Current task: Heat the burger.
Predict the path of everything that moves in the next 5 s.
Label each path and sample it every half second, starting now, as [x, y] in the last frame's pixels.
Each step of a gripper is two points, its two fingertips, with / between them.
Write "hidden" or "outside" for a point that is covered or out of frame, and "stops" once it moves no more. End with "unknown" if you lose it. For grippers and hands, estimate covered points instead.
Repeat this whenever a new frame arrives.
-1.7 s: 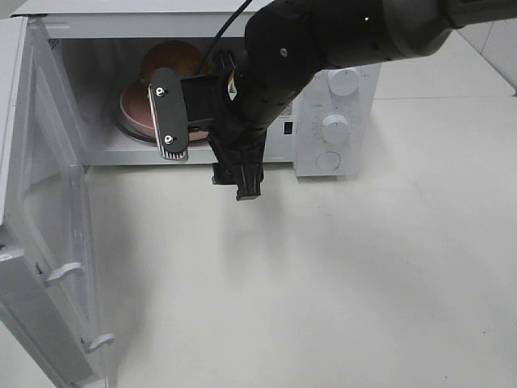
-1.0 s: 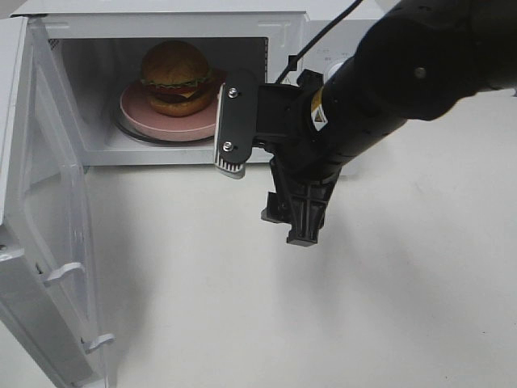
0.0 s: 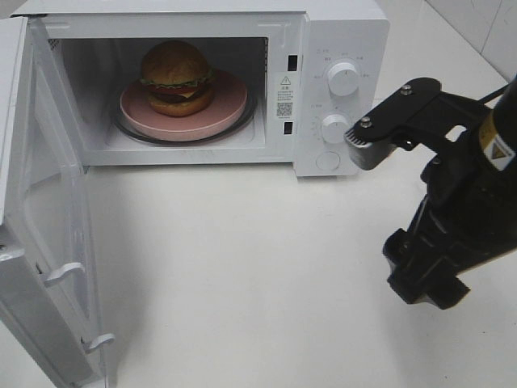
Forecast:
right gripper: [393, 276]/[428, 174] [478, 276]/[500, 216] outside outside outside outside outside outside outside outside outside

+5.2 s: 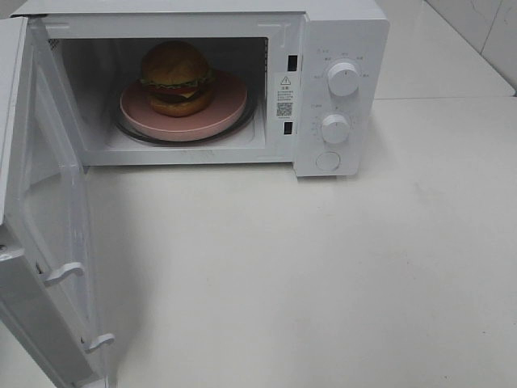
white microwave door: [47, 198] [47, 198] [54, 194] [92, 172] [129, 151] [154, 133] [159, 118] [164, 104] [166, 99] stops
left gripper: outside outside outside outside outside [146, 126]/[150, 134] [192, 104]/[196, 111] [238, 82]/[243, 88] [267, 80]/[273, 84] [282, 100]/[288, 104] [284, 187]/[294, 191]

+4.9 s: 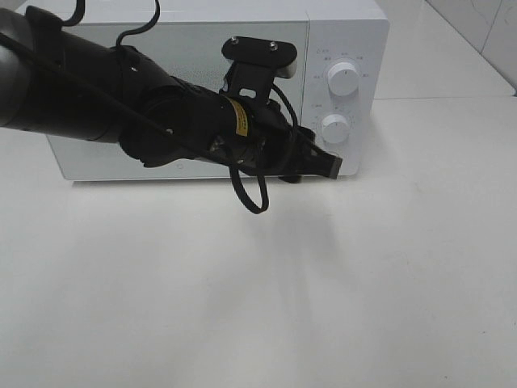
left gripper: [287, 175]/[296, 179] [274, 234]/[286, 240] outside outside outside outside outside outside outside outside outside

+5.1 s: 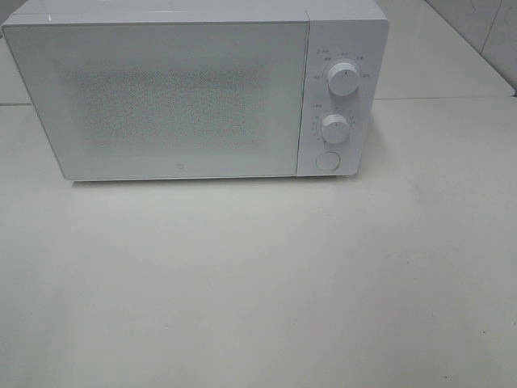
right gripper: outside outside outside outside outside [467, 141]/[504, 119] [423, 149]/[486, 141] [381, 149]/[460, 150] [342, 140]/[425, 143] [336, 138]/[418, 142] [323, 123]/[401, 126]

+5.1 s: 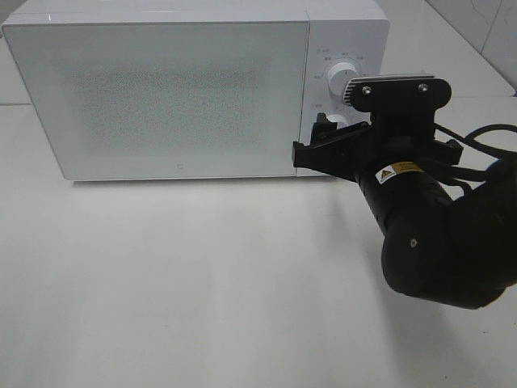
right gripper: [321, 120]/[398, 124] [310, 127]/[383, 129] [307, 127]/[376, 129] [305, 126]/[374, 128] [301, 126]/[369, 128] [306, 126]/[364, 129] [321, 126]/[349, 129] [322, 124]/[348, 131] [327, 118]/[344, 137] [337, 116]/[333, 143] [340, 116]/[330, 143]

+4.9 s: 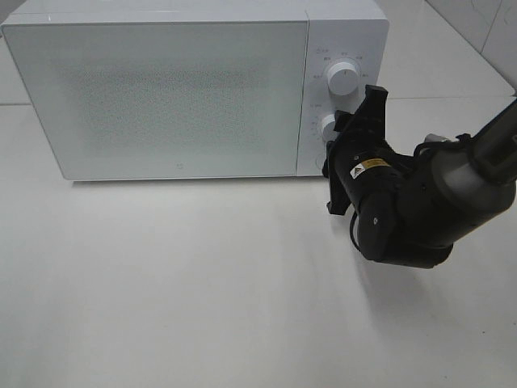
right gripper: [340, 116]/[330, 143] [340, 116]/[330, 143] [340, 116]/[330, 143] [338, 114]/[329, 145] [331, 108]/[327, 155] [322, 121]/[339, 174] [315, 179]/[333, 173] [351, 218]/[353, 168] [415, 231]/[403, 171] [467, 241]/[443, 174] outside

